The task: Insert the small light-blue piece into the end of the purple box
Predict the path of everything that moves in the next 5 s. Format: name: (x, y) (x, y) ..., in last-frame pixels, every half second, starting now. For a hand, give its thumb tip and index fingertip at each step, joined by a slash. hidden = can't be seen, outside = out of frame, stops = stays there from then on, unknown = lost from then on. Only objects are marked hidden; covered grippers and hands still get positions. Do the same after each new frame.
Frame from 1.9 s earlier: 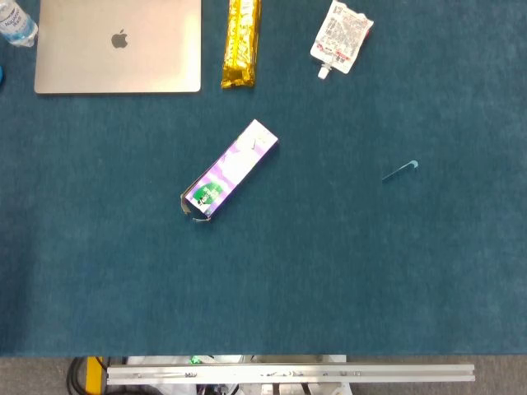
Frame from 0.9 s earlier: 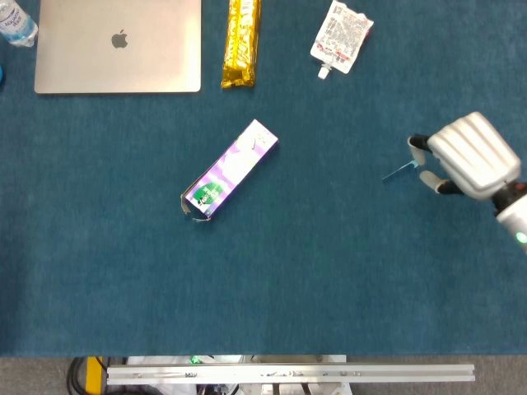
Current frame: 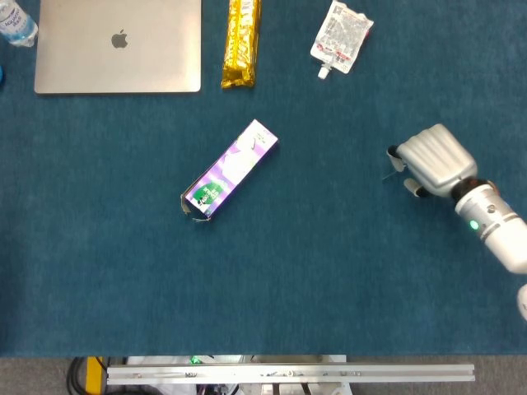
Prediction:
light-blue sticky note strip: (401, 169) (401, 169) (399, 168) (399, 168) (399, 169) (364, 167) (282, 161) (243, 150) (235, 144) (240, 145) (246, 151)
right robot hand: (406, 181)/(400, 170) (393, 179)/(388, 170) (387, 174)/(385, 170) (387, 176)/(385, 172) (385, 174)/(385, 171) (352, 173)/(354, 170) (271, 162)/(273, 158) (233, 147)/(236, 143) (226, 138)/(231, 136) (233, 138)/(237, 136) (240, 144)/(243, 141)

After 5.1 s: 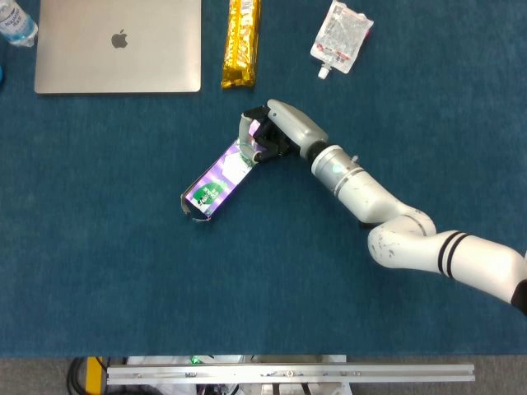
light-blue sticky note strip: (247, 153) (254, 157) (253, 151) (249, 145) (245, 142) stops
right robot hand: (242, 145)/(244, 142) (247, 146)/(248, 142) (244, 141)/(247, 134) (240, 139)/(243, 129) (237, 143)/(238, 128) (236, 150)/(231, 112) (240, 142)/(238, 73) (265, 122)/(246, 84) (291, 135)/(264, 140) (289, 138)/(268, 146) (282, 144)/(263, 151)

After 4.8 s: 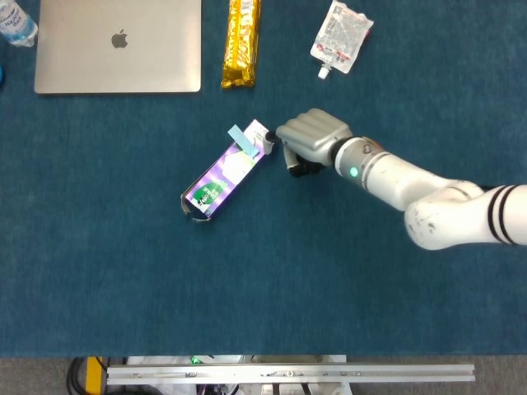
right robot hand: (286, 145)/(268, 153) (277, 142)/(257, 149) (276, 147)/(256, 153) (273, 150)/(254, 157) (275, 153)/(255, 158) (276, 154)/(256, 159) (278, 153)/(259, 160) (279, 150)/(261, 157) (275, 150)/(255, 155) (272, 151)/(251, 157) (269, 151)/(248, 159)

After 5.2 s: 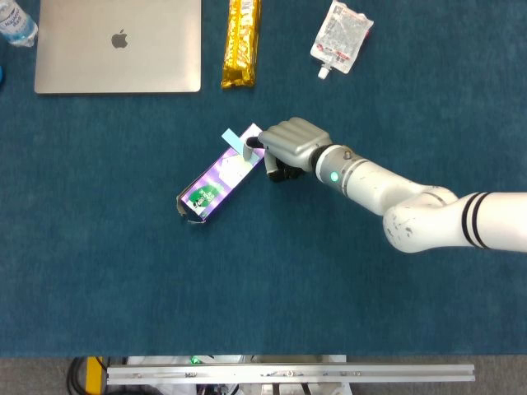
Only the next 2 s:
right robot hand: (268, 151)/(247, 160) (273, 155)/(251, 162) (273, 157)/(251, 165) (274, 156)/(257, 165) (294, 137)/(270, 140)

